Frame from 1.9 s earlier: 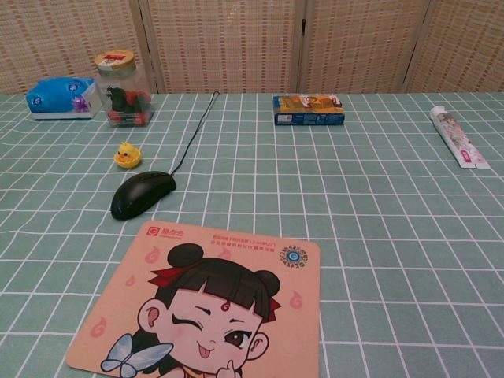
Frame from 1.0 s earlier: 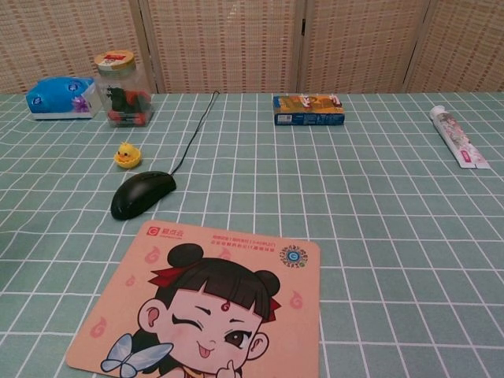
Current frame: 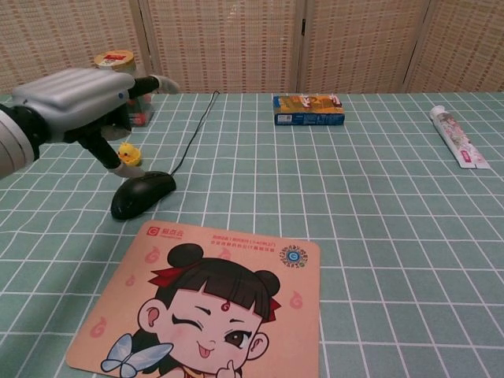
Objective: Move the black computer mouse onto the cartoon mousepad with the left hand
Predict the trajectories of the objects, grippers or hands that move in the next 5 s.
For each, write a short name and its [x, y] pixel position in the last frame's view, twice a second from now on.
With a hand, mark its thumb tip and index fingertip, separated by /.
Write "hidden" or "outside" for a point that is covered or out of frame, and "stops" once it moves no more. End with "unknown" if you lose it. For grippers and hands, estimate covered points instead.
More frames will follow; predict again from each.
black computer mouse: [143, 195] [143, 195] [142, 194] [139, 191] [131, 185] [131, 185] [131, 185] [131, 185] [131, 186] [133, 183] [111, 187]
left robot hand: [143, 173]/[177, 90] [159, 194]/[193, 116] [151, 204]/[182, 131] [132, 204]/[161, 136] [107, 198]/[134, 135] [115, 194]/[129, 152] [116, 200]/[127, 161] [117, 202]/[124, 167] [117, 203]/[121, 170] [119, 200]/[124, 166] [102, 204]/[112, 168]

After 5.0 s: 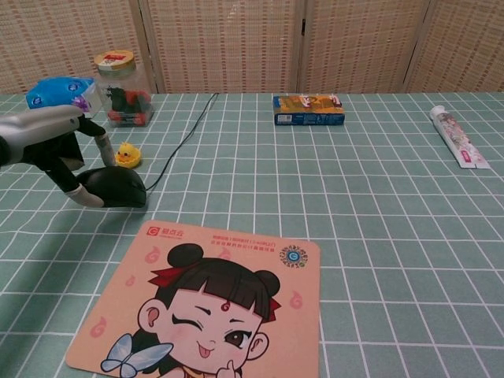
black computer mouse: [111, 187] [111, 205] [124, 235] [136, 258] [157, 289] stops
left robot hand: [102, 204]/[112, 168] [101, 220]/[111, 181] [115, 251]/[131, 207] [118, 273]/[134, 230] [95, 297]/[121, 253] [67, 283]/[111, 248] [57, 275]/[111, 247] [50, 270]/[114, 242] [32, 279]/[103, 251] [30, 291]/[104, 265] [39, 309]/[115, 283]

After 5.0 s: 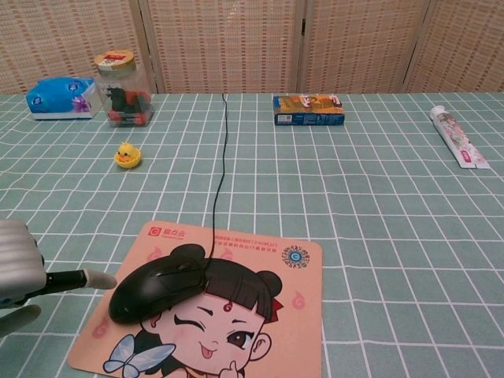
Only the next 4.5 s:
black computer mouse: [157, 289] [168, 295] [176, 299] [177, 299] [177, 299] [177, 299] [191, 300] stops
left robot hand: [39, 309]/[115, 283] [61, 320]/[135, 295] [80, 331]/[157, 305] [94, 337]/[174, 313] [50, 315]/[127, 289] [55, 329]/[132, 304] [89, 333]/[162, 310] [46, 279]/[122, 245] [20, 246]/[98, 206] outside

